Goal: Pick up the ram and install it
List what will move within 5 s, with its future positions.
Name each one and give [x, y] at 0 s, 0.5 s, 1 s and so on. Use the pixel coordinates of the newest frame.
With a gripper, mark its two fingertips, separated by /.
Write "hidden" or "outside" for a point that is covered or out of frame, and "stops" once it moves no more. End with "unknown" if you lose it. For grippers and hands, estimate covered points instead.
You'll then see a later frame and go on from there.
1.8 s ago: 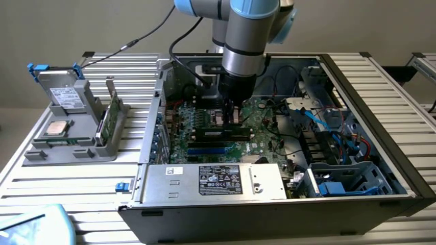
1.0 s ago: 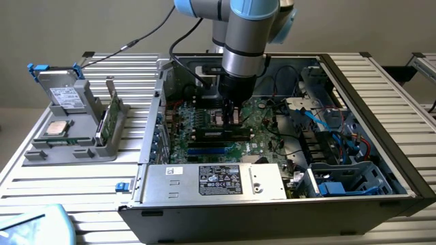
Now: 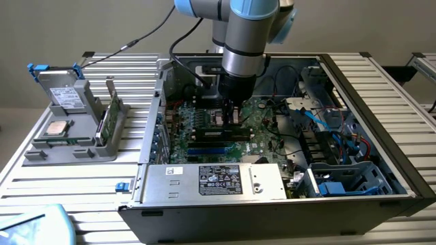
black robot gripper: [226, 135]/[226, 131] [226, 135]/[226, 132] [226, 135]/[226, 132] [226, 136]/[226, 132] [226, 137]/[226, 129] [226, 138]/[226, 127] [226, 136]/[226, 124] [226, 132]/[225, 120] [226, 130]/[225, 124] stops

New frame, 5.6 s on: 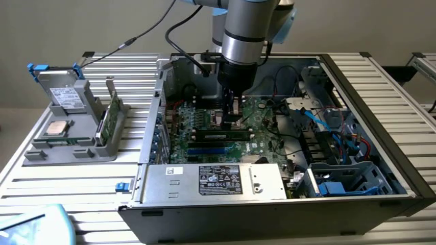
black robot gripper: [225, 129]/[225, 126] [228, 129]/[228, 126] [235, 129]/[235, 126] [238, 130]/[238, 127] [238, 131]/[238, 129] [237, 133]/[237, 130] [236, 131]/[236, 128] [232, 130]/[232, 127] [228, 130]/[228, 128] [224, 131]/[224, 129] [224, 132]/[224, 129]

